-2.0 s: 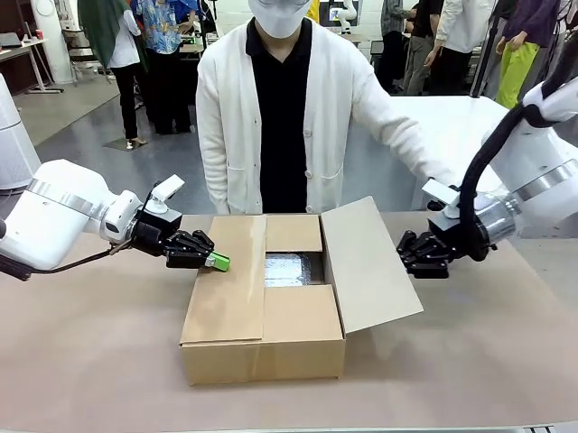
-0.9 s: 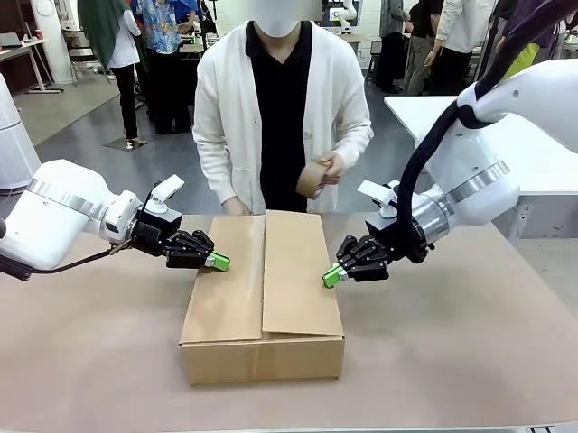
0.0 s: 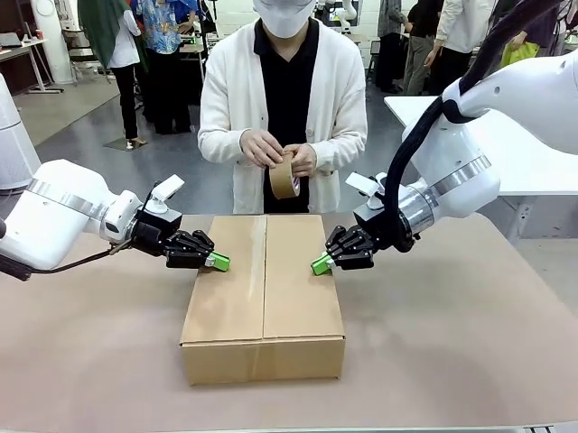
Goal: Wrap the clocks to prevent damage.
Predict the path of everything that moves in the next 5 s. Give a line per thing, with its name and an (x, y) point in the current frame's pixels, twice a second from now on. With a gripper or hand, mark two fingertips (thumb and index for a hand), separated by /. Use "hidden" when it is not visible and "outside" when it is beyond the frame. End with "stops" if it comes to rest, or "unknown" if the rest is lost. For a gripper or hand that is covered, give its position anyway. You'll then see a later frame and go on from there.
brown tape roll: (284, 175) (276, 177) (269, 191) (267, 240) (264, 240) (260, 240) (259, 241) (261, 241) (259, 238) (258, 224) (258, 203)
hand on the left: (283, 152)/(281, 161) (274, 167)/(276, 178) (266, 194)/(270, 208) (262, 264)/(261, 279) (260, 292)/(259, 308) (258, 321)/(258, 337) (260, 340)/(258, 358) (271, 333)/(265, 357) (281, 329)/(265, 357) (283, 332)/(262, 359) (283, 333)/(263, 358)
hand on the right: (284, 150)/(290, 163) (273, 150)/(284, 170) (264, 164)/(280, 189) (260, 221)/(281, 241) (258, 229)/(279, 247) (256, 237)/(276, 254) (258, 245)/(278, 260) (264, 247)/(280, 262) (255, 228)/(275, 245) (249, 205)/(271, 223) (252, 188)/(270, 204)

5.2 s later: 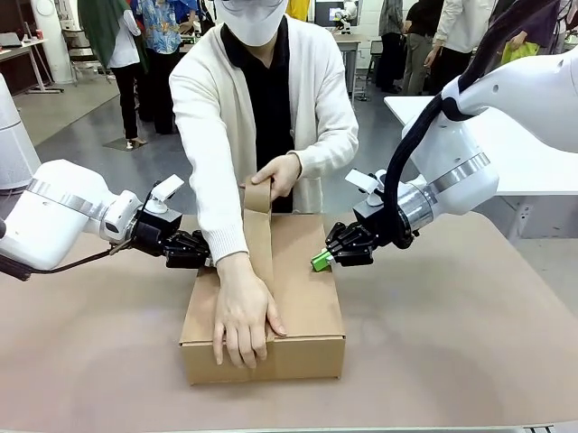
brown tape roll: (258, 195) (262, 187) (265, 184) (265, 194) (266, 205) (269, 209) (276, 205) (306, 208) (370, 221) (434, 233) (460, 238)
hand on the left: (284, 334)/(263, 358) (284, 334)/(264, 358) (284, 334)/(264, 358) (287, 305)/(268, 330) (290, 275)/(272, 303) (289, 249)/(275, 274) (282, 226)/(276, 245) (272, 211)/(270, 224) (258, 205)/(254, 216) (243, 200)/(238, 208) (232, 202)/(226, 209)
hand on the right: (253, 181)/(270, 196) (257, 168)/(272, 183) (265, 167)/(275, 180) (267, 181)/(276, 193) (269, 195)/(277, 206) (272, 202)/(281, 212) (278, 197)/(286, 207) (281, 194)/(290, 205) outside outside outside

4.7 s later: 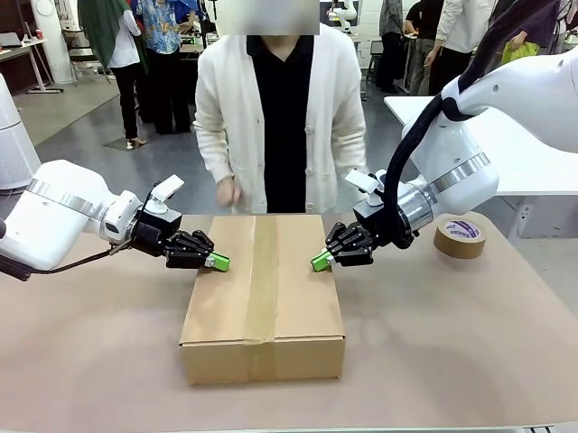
brown cardboard box: (263, 299) (263, 299) (263, 299) (263, 299) (263, 299) (260, 273) (275, 221) (338, 183) (412, 147) (442, 135) (473, 134)
hand on the left: (238, 198)/(231, 205) (228, 204)/(223, 212) (219, 211)/(215, 220) (213, 218)/(209, 230) (210, 224)/(204, 243) (212, 207)/(202, 229) (227, 167)/(219, 190) (275, 145)/(278, 171) (350, 127)/(368, 146) (403, 123)/(427, 138) (451, 126)/(472, 141)
hand on the right: outside outside outside (314, 212)/(323, 224) (319, 220)/(328, 241) (318, 206)/(328, 230) (318, 166)/(331, 187) (344, 139)/(360, 155) (384, 113)/(400, 122) (398, 104)/(412, 110) (423, 104)/(436, 111)
robot's left gripper: (229, 266)/(229, 266) (228, 265)/(228, 265) (164, 230)/(164, 230) (65, 156)/(65, 156) (42, 143)/(42, 143) (44, 145)/(45, 145) (44, 145)/(45, 144) (17, 126)/(36, 115) (12, 135)/(37, 118) (5, 146)/(39, 125) outside/(37, 127)
robot's right gripper: (313, 265)/(313, 265) (313, 264)/(313, 264) (360, 216)/(360, 216) (441, 156)/(441, 156) (456, 153)/(456, 154) (455, 151)/(455, 151) (455, 151)/(455, 151) (470, 136)/(479, 153) (475, 157)/(485, 179) (475, 149)/(493, 184) (475, 149)/(491, 183)

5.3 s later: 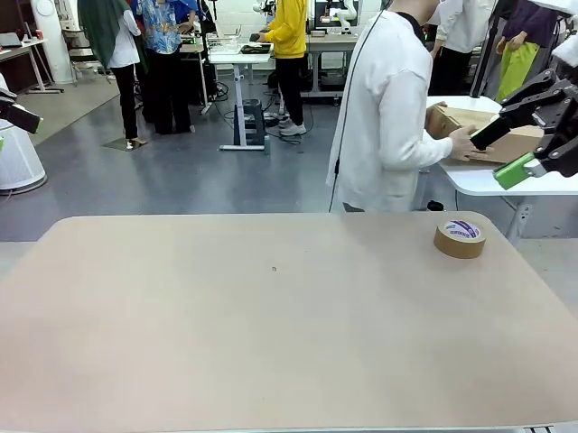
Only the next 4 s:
brown cardboard box: (487, 135) (495, 140) stops
hand on the left: (475, 127)/(492, 144) (489, 135)/(504, 150) (493, 140)/(510, 155) stops
hand on the right: (441, 104)/(452, 110) (455, 114)/(465, 121) (457, 116)/(468, 124) stops
robot's left gripper: outside/(39, 128) (11, 169)/(52, 150) outside/(25, 124) stops
robot's right gripper: (475, 147)/(496, 181) (481, 164)/(498, 188) (488, 153)/(496, 176) stops

